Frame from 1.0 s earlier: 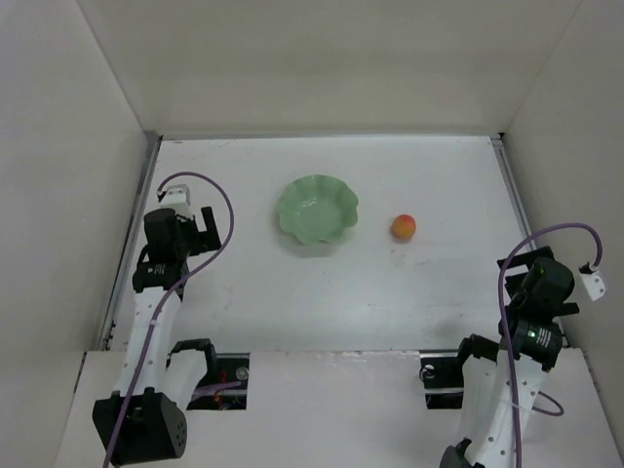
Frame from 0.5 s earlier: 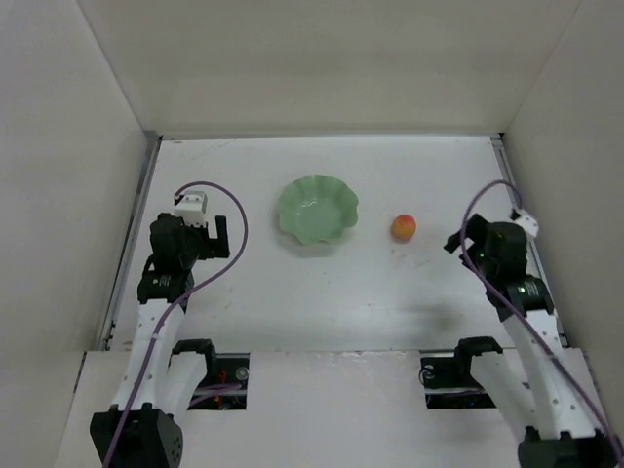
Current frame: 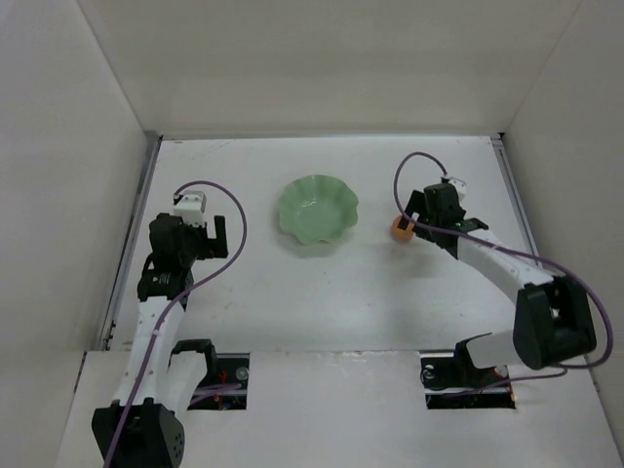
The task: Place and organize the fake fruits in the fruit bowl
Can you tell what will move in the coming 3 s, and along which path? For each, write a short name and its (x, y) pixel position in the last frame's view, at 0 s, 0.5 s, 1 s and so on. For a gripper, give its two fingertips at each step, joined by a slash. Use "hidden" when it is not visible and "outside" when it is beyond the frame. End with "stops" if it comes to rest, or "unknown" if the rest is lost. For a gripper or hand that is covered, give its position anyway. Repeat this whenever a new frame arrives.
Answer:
orange-red fake peach: (404, 227) (404, 227) (371, 203) (331, 188) (310, 216) stops
right gripper: (402, 227)/(425, 235) (388, 217)/(414, 226) (360, 201)/(385, 207) (321, 190)/(347, 194) (299, 207)/(325, 211) (423, 194)/(443, 211) (478, 244)/(493, 265)

